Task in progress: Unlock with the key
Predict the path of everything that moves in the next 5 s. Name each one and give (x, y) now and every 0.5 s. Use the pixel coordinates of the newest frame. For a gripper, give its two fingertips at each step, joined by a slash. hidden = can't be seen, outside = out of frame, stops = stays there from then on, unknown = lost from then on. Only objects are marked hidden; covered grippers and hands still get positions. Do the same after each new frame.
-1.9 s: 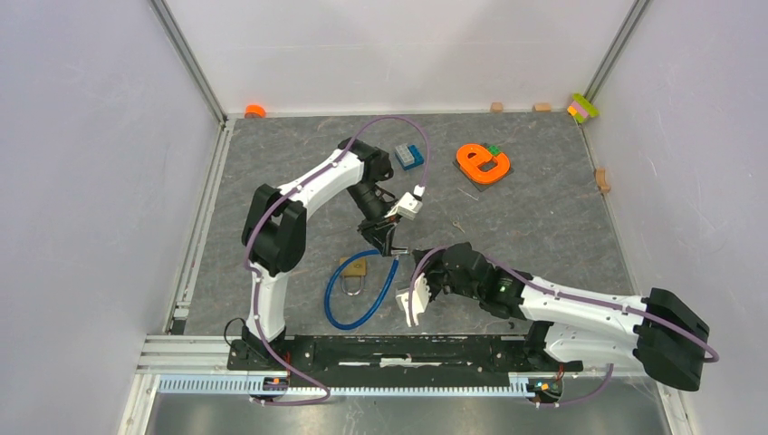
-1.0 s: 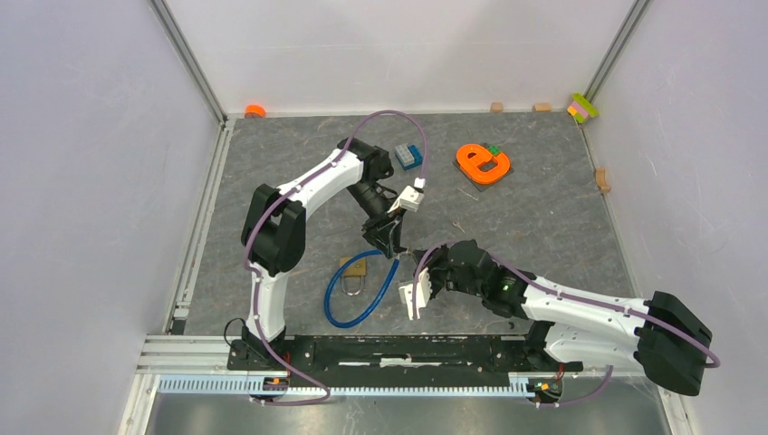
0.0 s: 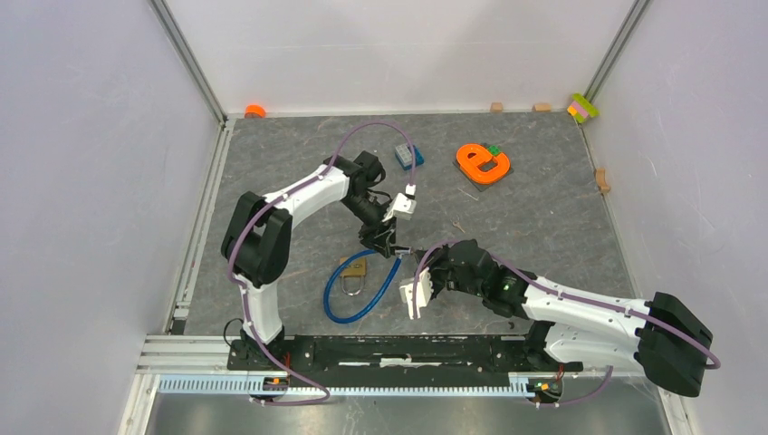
blue cable lock: (361, 284) (362, 282) (363, 285) (368, 292) (370, 289) (369, 284) (366, 282) (366, 278) (371, 279) (376, 298) (379, 301)
robot's left gripper: (395, 244)/(390, 257) (394, 252)/(394, 252) (391, 256)/(391, 256) (389, 258)/(386, 263) (397, 252)/(392, 265) (405, 251)/(403, 258) (402, 255)/(399, 260) (400, 247)/(399, 253) (401, 243)/(400, 249) (403, 240)/(403, 246) (399, 233)/(399, 239)
robot's right gripper: (414, 253)/(414, 253) (416, 253)/(416, 253) (416, 254)/(416, 254) (415, 254)/(415, 254) (419, 252)/(419, 252) (417, 248)/(417, 248) (414, 247)/(414, 247) (414, 240)/(414, 240) (414, 237)/(414, 236) (414, 216)/(420, 200) (429, 286)/(423, 261)

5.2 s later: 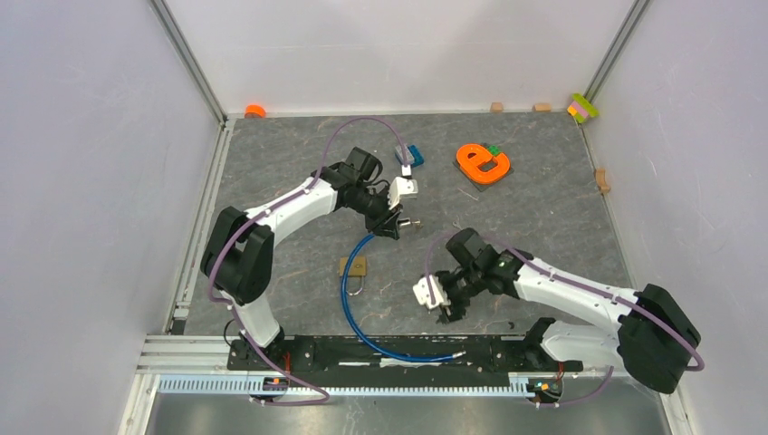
blue cable lock: (380, 302) (390, 267) (381, 247) (375, 235) (368, 230) (360, 224) (356, 213) (358, 199) (366, 206) stops
robot's left gripper: (398, 230)/(399, 236) (398, 179)/(400, 184) (374, 145)/(379, 147) (363, 141)/(368, 142) (360, 146)/(366, 148) (355, 146)/(360, 148) (337, 146)/(343, 147) (318, 148)/(323, 147) (316, 160)/(321, 158) (315, 164)/(319, 160) (308, 169)/(319, 155)
robot's right gripper: (436, 320)/(425, 296) (434, 325)/(422, 302) (412, 285)/(409, 260) (413, 306)/(409, 283) (419, 309)/(416, 292) (421, 292)/(421, 292) (431, 265)/(431, 265) (441, 196)/(441, 196) (449, 196)/(450, 193) (428, 211)/(429, 194) (426, 215)/(427, 199)

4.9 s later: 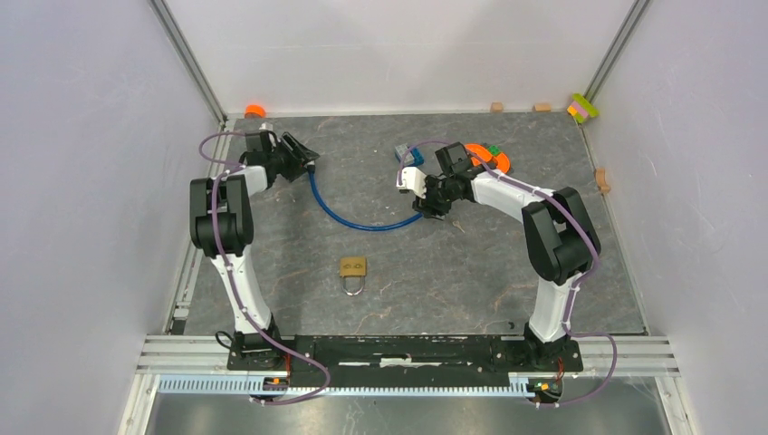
robot's left gripper: (308, 168)/(318, 155) (292, 170)/(309, 154) (283, 160)/(306, 155) (315, 154)/(336, 156) (322, 167)/(344, 163) (304, 177)/(328, 170) (310, 155)/(332, 157) (355, 226)/(358, 254) (361, 243)/(360, 272) (366, 238)/(365, 269) (369, 240)/(367, 271)
robot's right gripper: (425, 216)/(427, 199) (430, 210)/(433, 192) (451, 218)/(461, 195) (450, 228)/(460, 206) (450, 231)/(460, 208) (450, 233)/(460, 210) (456, 226)/(468, 205) (454, 232)/(466, 210) (456, 226)/(467, 208) (452, 218)/(459, 207) (453, 221)/(458, 214)

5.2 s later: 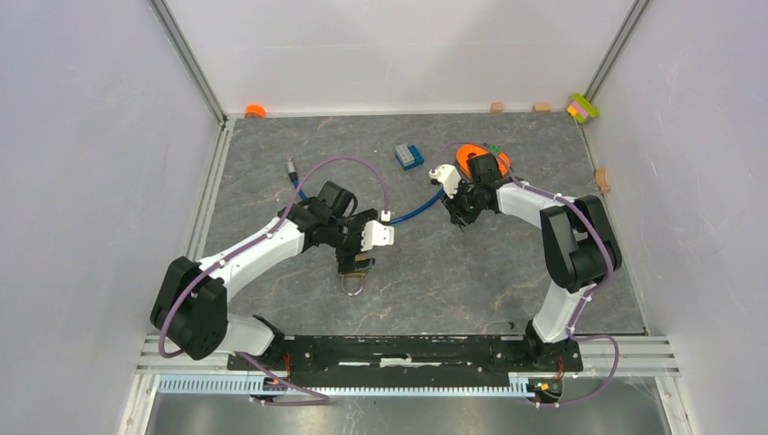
small silver key: (461, 226) (448, 219) (434, 212) (422, 215) (421, 219) stops
robot's left gripper: (369, 239)/(368, 270) (373, 229)/(376, 261) (400, 203)/(411, 231) (421, 207)/(420, 237) (430, 228)/(424, 247) (429, 226)/(425, 236) (425, 227)/(423, 234) (428, 225)/(425, 235) (428, 229)/(427, 232) stops
robot's right gripper: (454, 220)/(457, 216) (454, 217)/(454, 217) (430, 190)/(430, 190) (424, 214)/(424, 214) (421, 221)/(421, 221) (422, 222)/(422, 222) stops

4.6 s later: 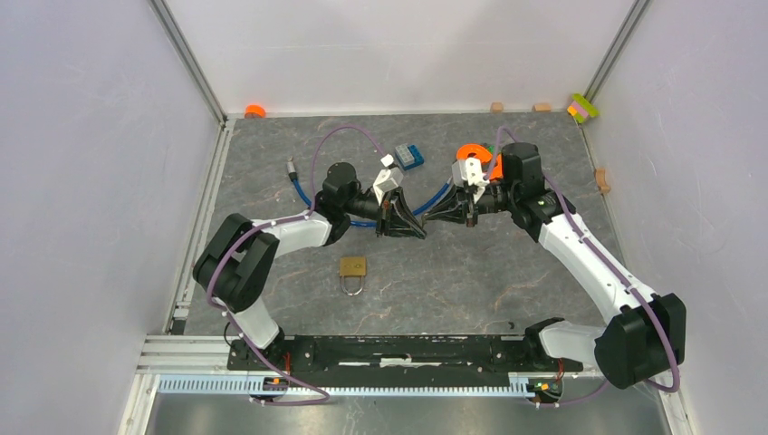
robot's left gripper: (426, 234)/(426, 235) (426, 233)/(426, 234) (423, 229)/(423, 229) (401, 229)/(401, 229) (398, 242)/(398, 242) stops
robot's right gripper: (425, 215)/(425, 215) (427, 217)/(427, 217) (432, 225)/(431, 204) (429, 227)/(430, 212) (413, 235)/(413, 223) (409, 240)/(408, 231) (407, 246)/(407, 240) (407, 245)/(407, 236) (407, 242)/(406, 235) (407, 244)/(407, 240) (407, 242)/(407, 242)

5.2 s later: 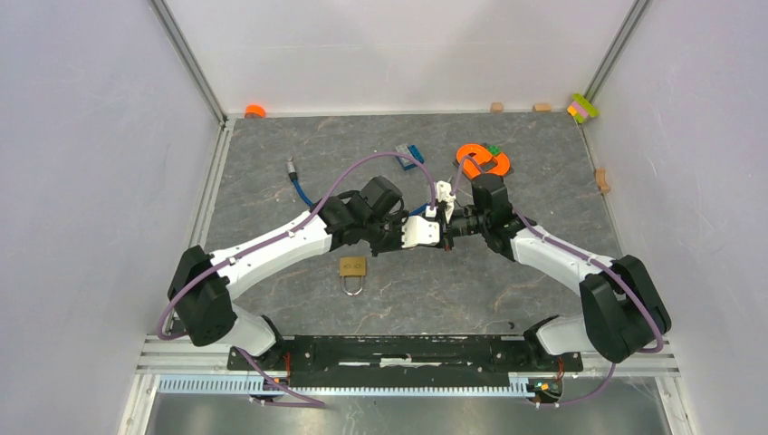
brass padlock: (353, 274) (353, 274) (353, 274) (353, 273) (378, 272) (383, 272) (384, 272) (384, 272) (386, 271) stops
small silver key: hidden (424, 237) (432, 237) (434, 236) (474, 203) (476, 203) (475, 205) (475, 205) (474, 207) stops
robot's left gripper: (401, 245)/(401, 246) (375, 224)/(376, 259) (358, 247)/(353, 277) (361, 261)/(357, 276) (393, 264)/(379, 275) (411, 248)/(389, 271) (394, 236)/(402, 268) (380, 252)/(398, 277) (383, 259)/(397, 277) (390, 260)/(399, 281) (400, 254)/(405, 278)
robot's right gripper: (407, 242)/(407, 242) (426, 233)/(426, 233) (434, 233)/(434, 233) (437, 233)/(437, 233) (479, 202)/(479, 202) (482, 202)/(482, 202) (481, 204)/(481, 204) (480, 204)/(480, 204) (480, 206)/(480, 206) stops

